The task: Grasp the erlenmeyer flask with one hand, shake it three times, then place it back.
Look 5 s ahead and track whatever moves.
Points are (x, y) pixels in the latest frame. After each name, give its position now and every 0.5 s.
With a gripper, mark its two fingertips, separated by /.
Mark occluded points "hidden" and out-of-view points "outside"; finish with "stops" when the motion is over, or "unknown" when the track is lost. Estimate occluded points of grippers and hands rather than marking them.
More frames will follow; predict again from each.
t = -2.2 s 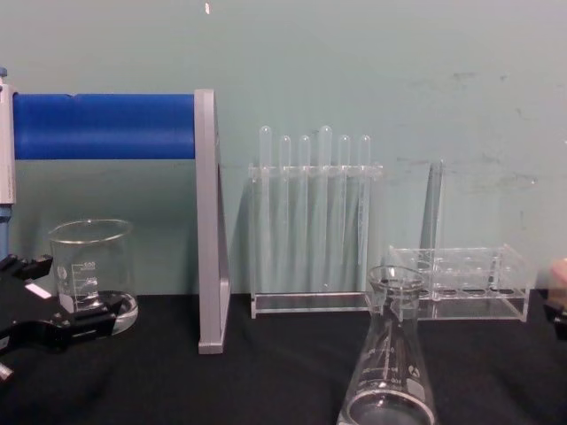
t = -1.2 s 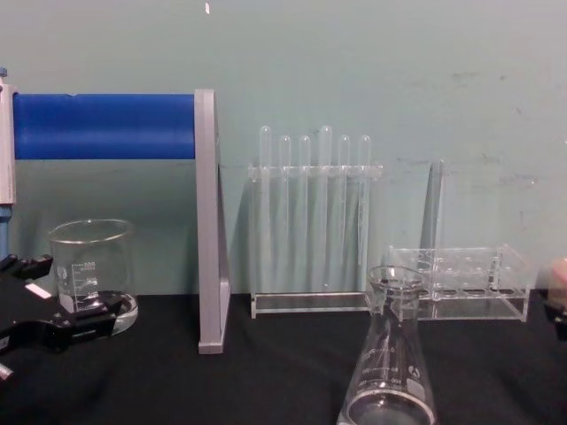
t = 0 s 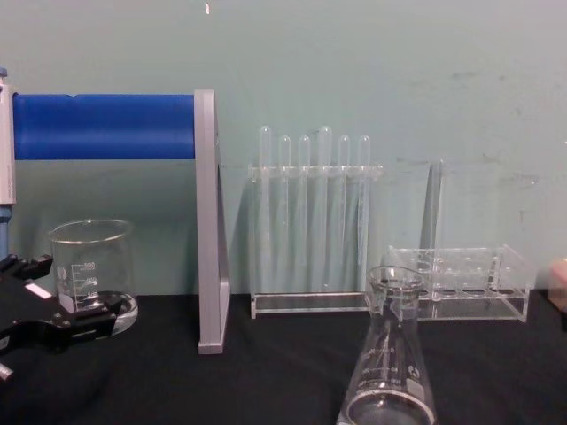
glass erlenmeyer flask: (389, 361) (389, 361) (389, 361) (389, 361) (389, 361) (389, 361) (389, 361) (391, 361) (392, 356) (392, 335) (391, 314)
robot's right gripper: outside (513, 339)/outside (445, 351)/(503, 311) (397, 329)/(457, 293) (361, 319)/(421, 289) (348, 314)/(409, 283) (348, 313)/(409, 283) (359, 306)/(397, 287) (365, 303)/(393, 290) (367, 286)/(395, 273) (370, 230)/(398, 220)

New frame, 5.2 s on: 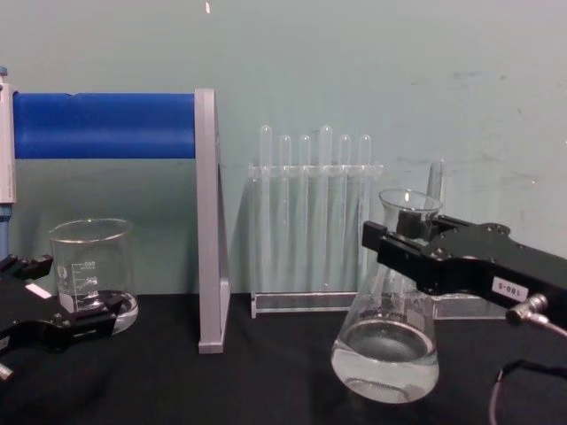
glass erlenmeyer flask: (391, 305) (342, 315) (265, 345) (271, 336) (337, 304) (433, 270) (467, 262) (386, 281) (301, 316) (301, 319) (365, 298)
robot's right gripper: (370, 227)/(399, 217) (323, 231)/(353, 220) (234, 264)/(267, 246) (205, 276)/(239, 255) (313, 222)/(343, 211) (428, 189)/(457, 183) (462, 189)/(492, 183) (372, 199)/(401, 190) (268, 235)/(298, 220) (246, 249)/(277, 231) (338, 219)/(366, 206)

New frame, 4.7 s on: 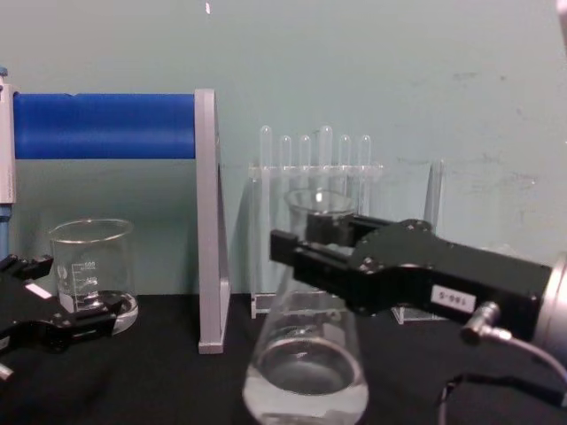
glass erlenmeyer flask: (308, 317) (395, 287) (453, 268) (445, 274) (376, 292) (307, 310) (302, 308) (394, 273) (458, 255) (451, 254) (397, 257)
robot's right gripper: (276, 237)/(305, 221) (377, 205)/(405, 194) (438, 196)/(466, 187) (439, 191)/(468, 182) (344, 196)/(373, 185) (250, 229)/(281, 213) (253, 227)/(284, 211) (370, 194)/(398, 183) (445, 179)/(473, 170) (438, 180)/(466, 171) (379, 177)/(407, 167)

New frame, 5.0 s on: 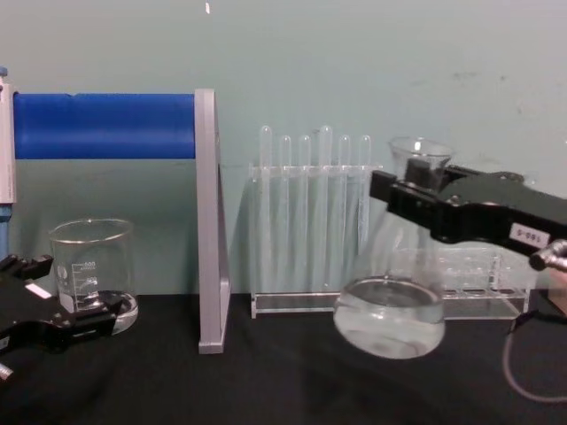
glass erlenmeyer flask: (397, 257) (372, 281) (369, 317) (368, 341) (366, 354) (365, 360) (364, 365) (364, 368) stops
robot's right gripper: (379, 177)/(407, 167) (350, 200)/(378, 189) (345, 237)/(374, 226) (343, 270)/(371, 258) (340, 293)/(368, 280) (337, 306)/(365, 293) (335, 316)/(363, 302) (335, 318)/(363, 304) (333, 320)/(364, 305) (320, 327)/(378, 299) (318, 328)/(380, 297)

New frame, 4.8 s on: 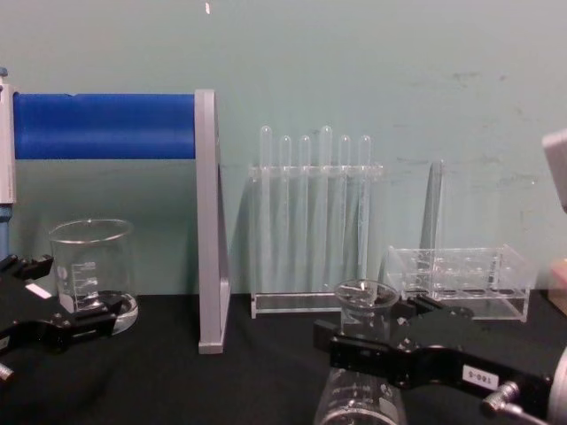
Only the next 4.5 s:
robot's right gripper: (318, 328)/(380, 298) (329, 334)/(390, 303) (378, 348)/(435, 314) (447, 308)/(508, 285) (467, 291)/(535, 271) (453, 323)/(521, 293) stops

